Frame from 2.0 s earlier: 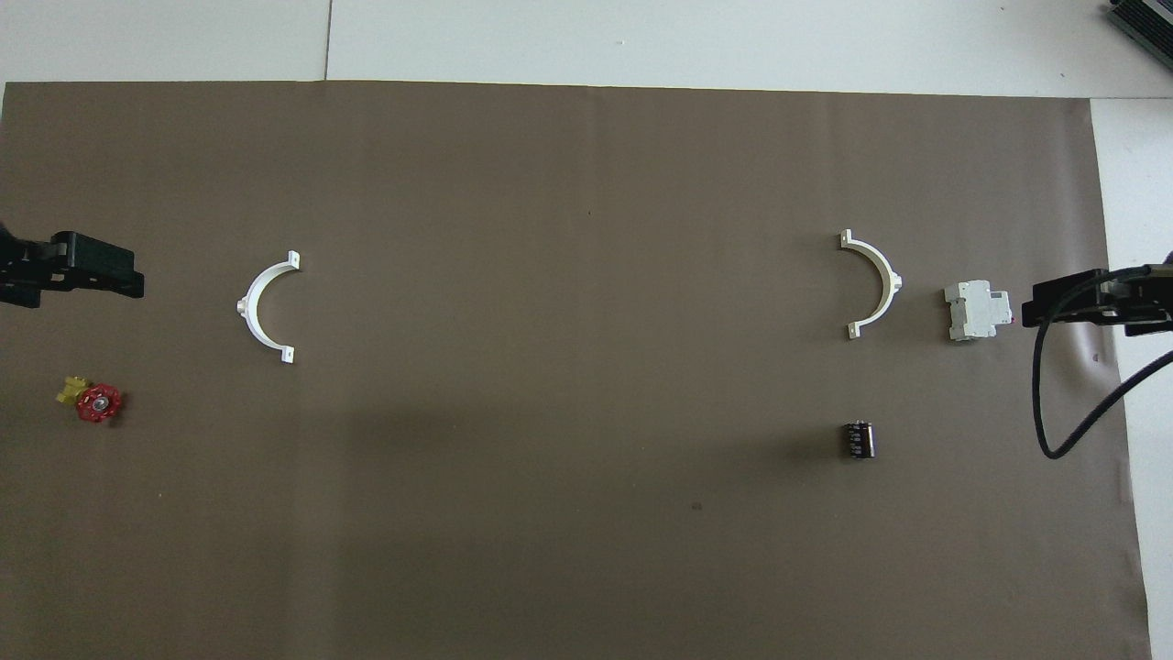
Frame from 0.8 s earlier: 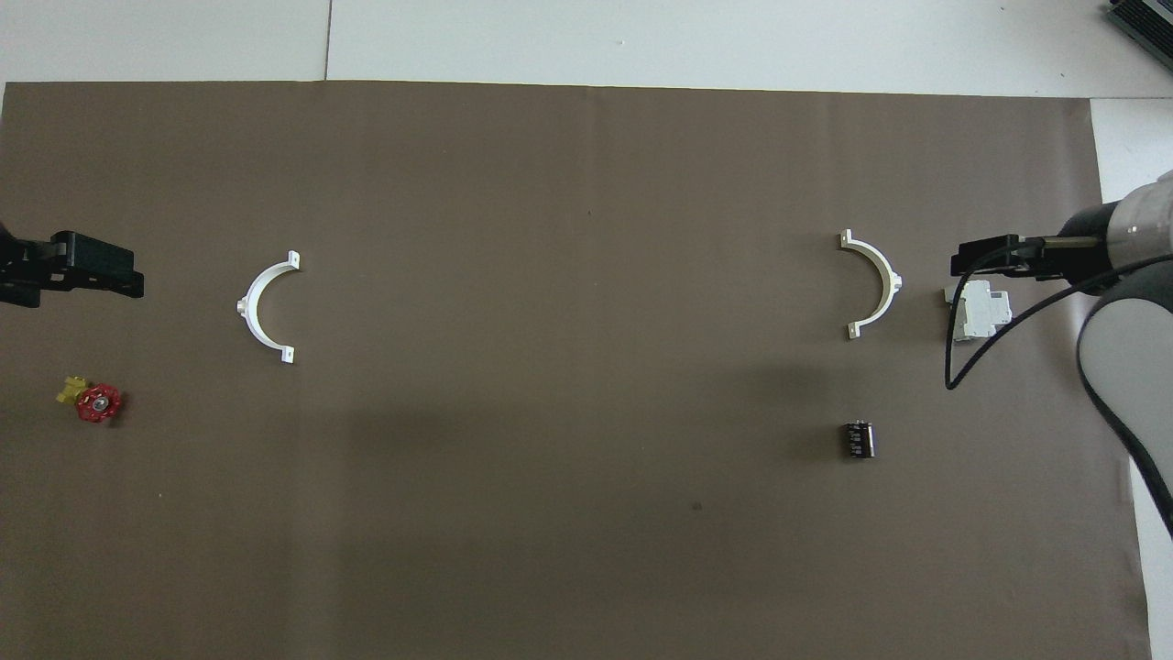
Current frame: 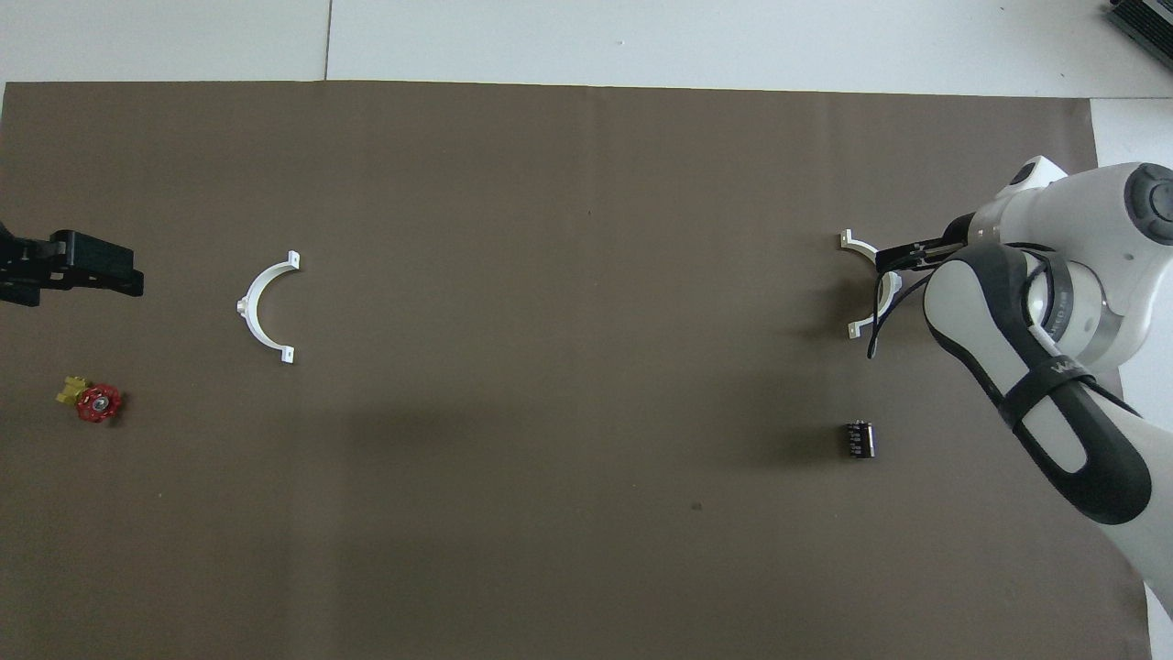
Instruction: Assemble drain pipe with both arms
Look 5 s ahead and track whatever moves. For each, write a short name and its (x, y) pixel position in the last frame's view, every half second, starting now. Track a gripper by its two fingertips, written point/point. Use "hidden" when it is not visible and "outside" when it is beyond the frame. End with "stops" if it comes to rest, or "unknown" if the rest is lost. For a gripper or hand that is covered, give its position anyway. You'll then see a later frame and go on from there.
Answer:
white half-ring pipe clamp: (872, 284) (872, 284) (869, 279) (828, 253) (738, 258) (640, 292) (600, 301) (585, 312) (583, 318) stops
robot's right gripper: (939, 257)/(879, 267) (923, 279)/(872, 289) (901, 275)/(888, 278) (866, 252)/(852, 252) (765, 267)/(751, 264) (671, 299)/(656, 297) (630, 307)/(616, 306) (611, 318)/(597, 317) (613, 324)/(600, 324) (615, 329)/(579, 328) (652, 301)/(583, 296)

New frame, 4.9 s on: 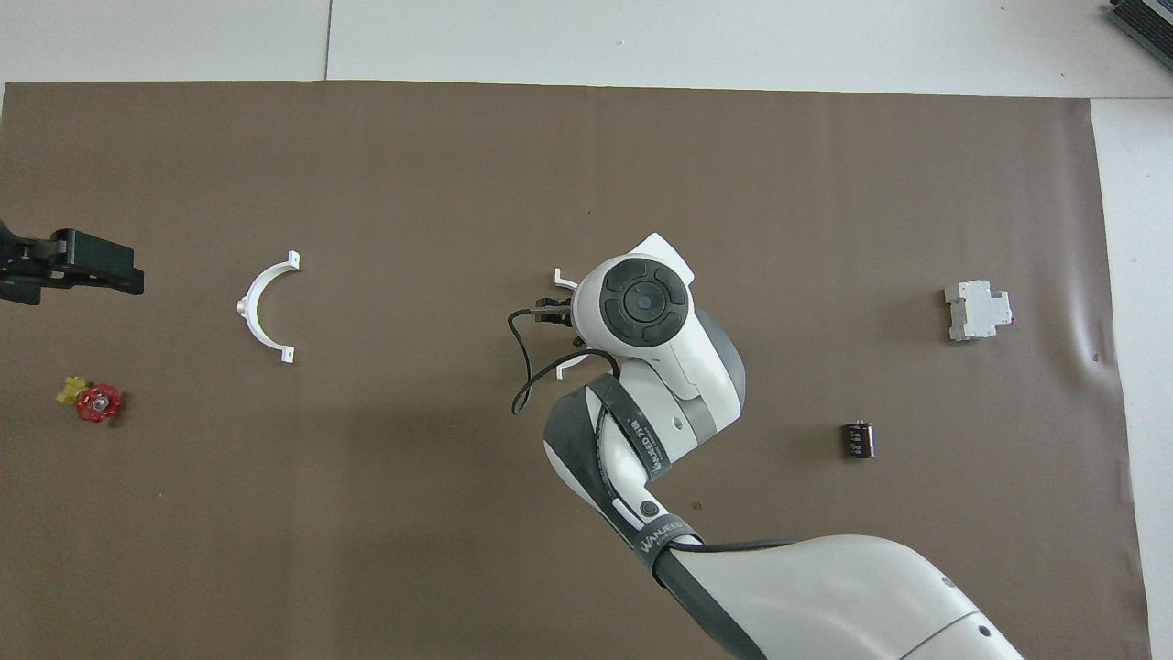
robot's left gripper: (126, 279)/(28, 290) (125, 279)/(27, 290) (126, 269)/(30, 281) (187, 252)/(105, 262) (228, 273)/(156, 287) (266, 292)/(200, 306) (274, 303)/(211, 317) (280, 299)/(219, 313) (279, 297)/(215, 306) (279, 295)/(215, 302) (274, 296)/(226, 301)
robot's right gripper: (633, 312)/(567, 309) (760, 260)/(687, 243) (949, 266)/(869, 250) (1121, 298)/(1028, 284) (1162, 312)/(1060, 304) (1139, 310)/(1040, 305) (1128, 312)/(1029, 309) stops

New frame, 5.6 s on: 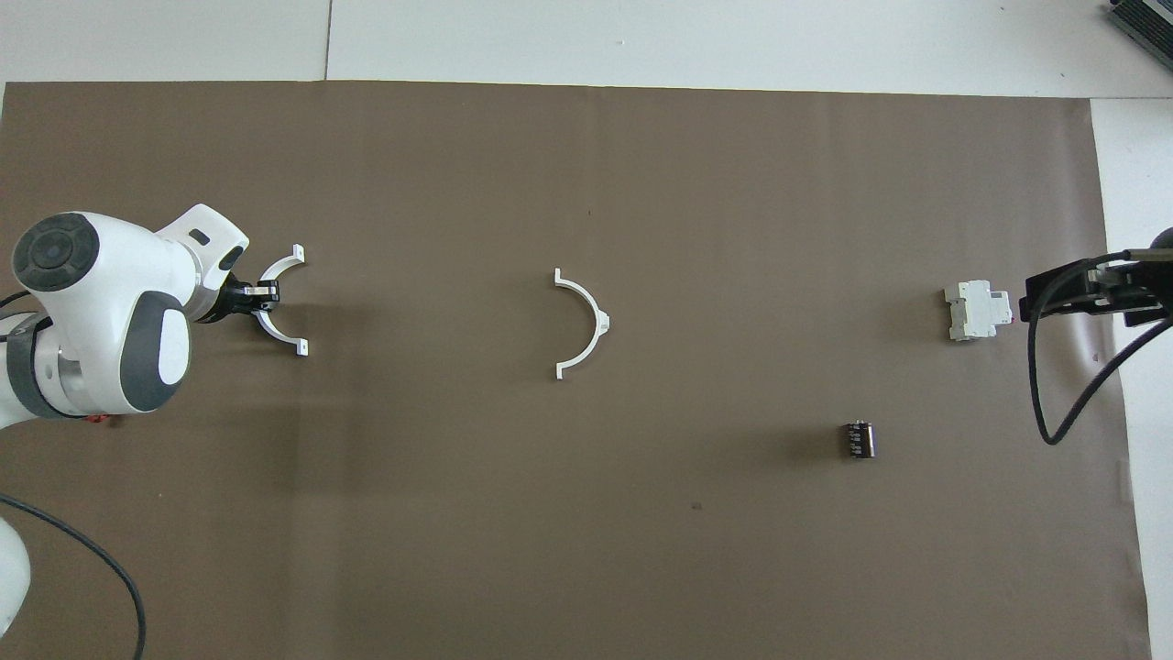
white half-ring pipe clamp: (277, 301) (333, 293) (384, 293) (444, 305) (482, 317) (500, 323) (526, 323) stops
robot's left gripper: (260, 297)/(245, 299) (315, 291)/(301, 294) (372, 293)/(359, 297) (426, 298)/(412, 301) (461, 305)/(448, 306) (487, 319)/(474, 320) (511, 313)/(498, 314) (513, 313)/(500, 313) (514, 313)/(499, 314) (525, 313)/(490, 315) (532, 312)/(481, 315)

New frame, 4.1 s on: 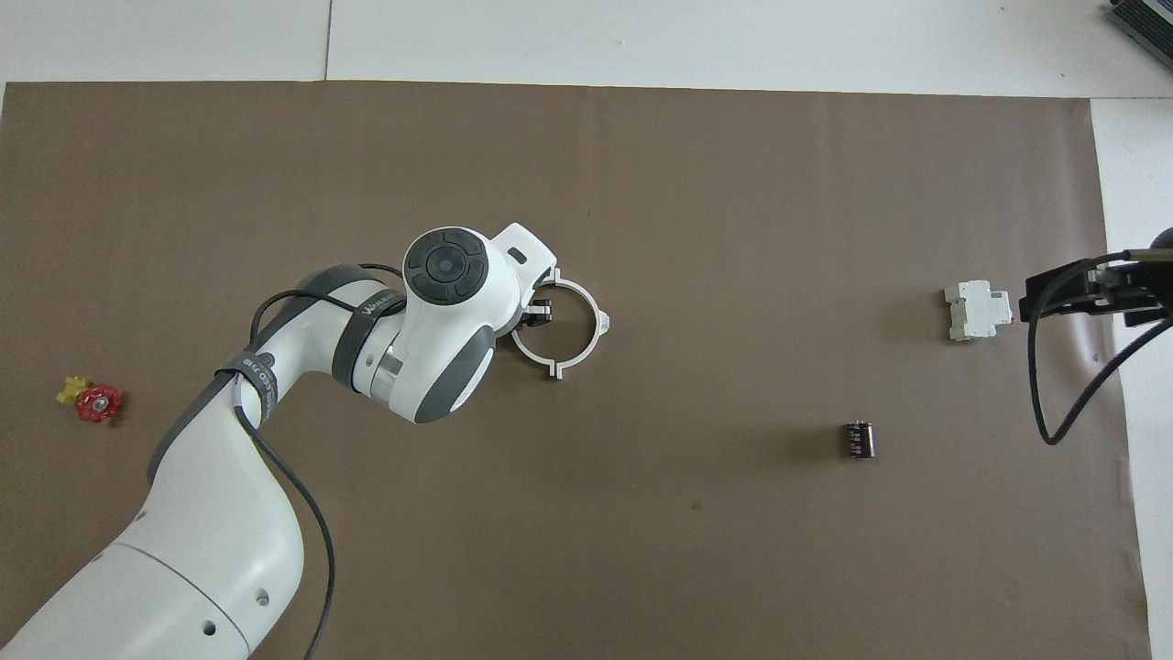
robot's left gripper: (515, 313)/(499, 314) (527, 313)/(488, 315) (533, 312)/(480, 315) (534, 308)/(473, 313) (524, 287)/(458, 293) (470, 270)/(399, 279) (355, 257)/(276, 266) (174, 255)/(82, 267) (76, 281)/outside (154, 284)/(65, 287) (152, 281)/(61, 285)

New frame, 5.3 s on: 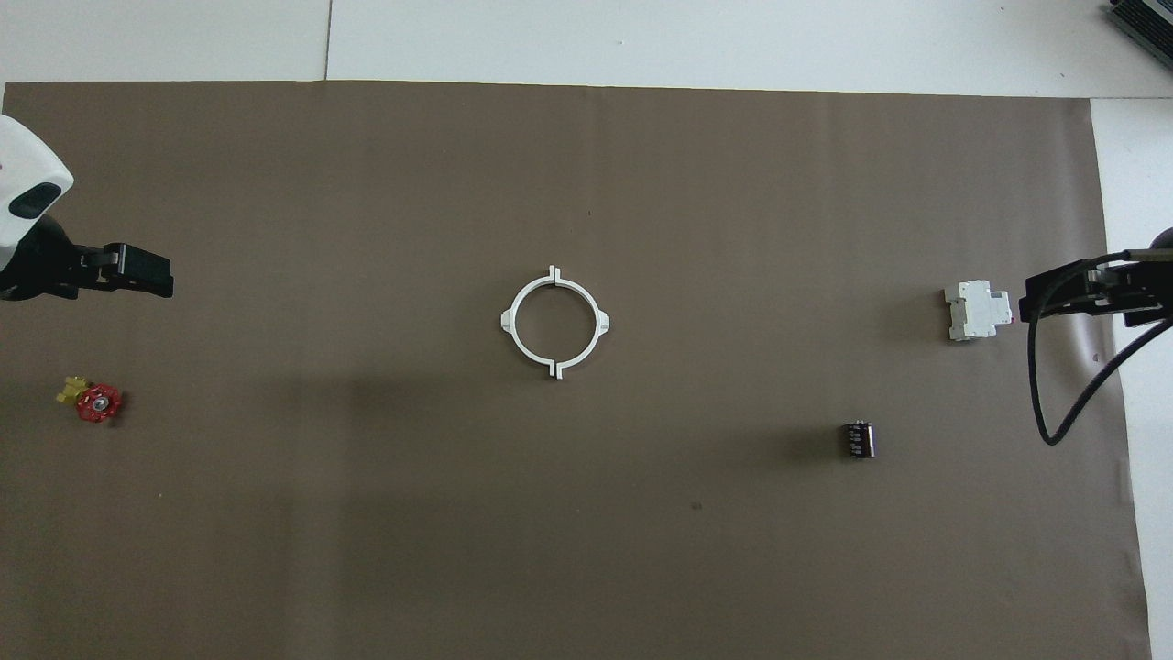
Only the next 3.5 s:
robot's left gripper: (159, 282)/(69, 285) (160, 282)/(70, 285) (160, 282)/(69, 285) (151, 277)/(58, 280) (162, 281)/(67, 281) (124, 282)/(21, 282) stops

